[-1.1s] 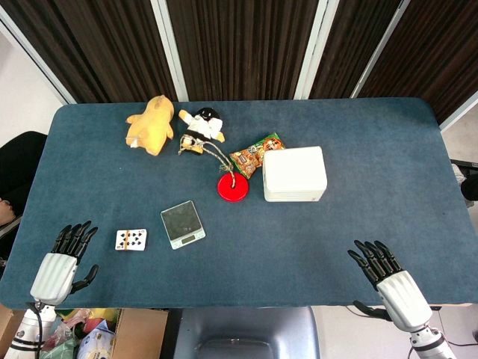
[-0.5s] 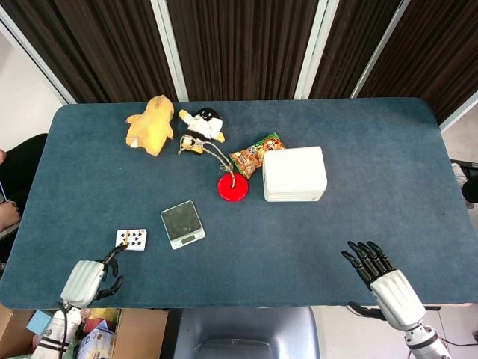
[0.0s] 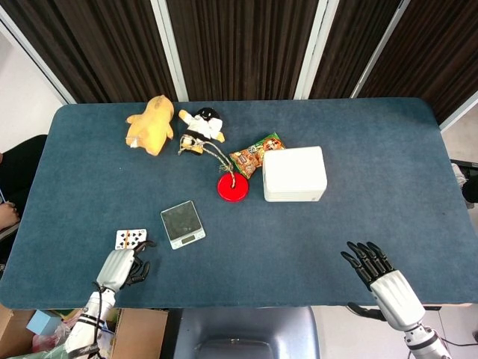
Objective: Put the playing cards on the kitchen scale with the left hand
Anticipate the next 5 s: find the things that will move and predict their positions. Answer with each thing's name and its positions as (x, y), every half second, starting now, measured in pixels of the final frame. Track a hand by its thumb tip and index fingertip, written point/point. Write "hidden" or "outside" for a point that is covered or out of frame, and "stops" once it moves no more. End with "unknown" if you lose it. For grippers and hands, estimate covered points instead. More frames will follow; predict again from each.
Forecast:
left robot hand: (148, 263)/(155, 245) (161, 261)/(168, 243) (167, 261)/(176, 244) (168, 262)/(177, 245) (166, 262)/(175, 245) (167, 263)/(176, 245) (166, 262)/(175, 245) (143, 244)/(148, 218) (121, 257)/(129, 223) (124, 254)/(132, 226) (127, 250)/(134, 226)

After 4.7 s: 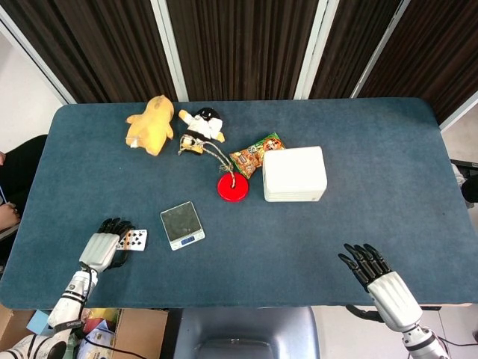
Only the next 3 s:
deck of playing cards with rubber band: (131, 240) (131, 237) (134, 232) (155, 222) (180, 222) stops
left robot hand: (126, 252)/(134, 227) (128, 248)/(134, 224) (133, 243)/(136, 220) (153, 234)/(157, 209) (178, 234)/(183, 209) (175, 235)/(181, 207) (164, 234)/(171, 205)

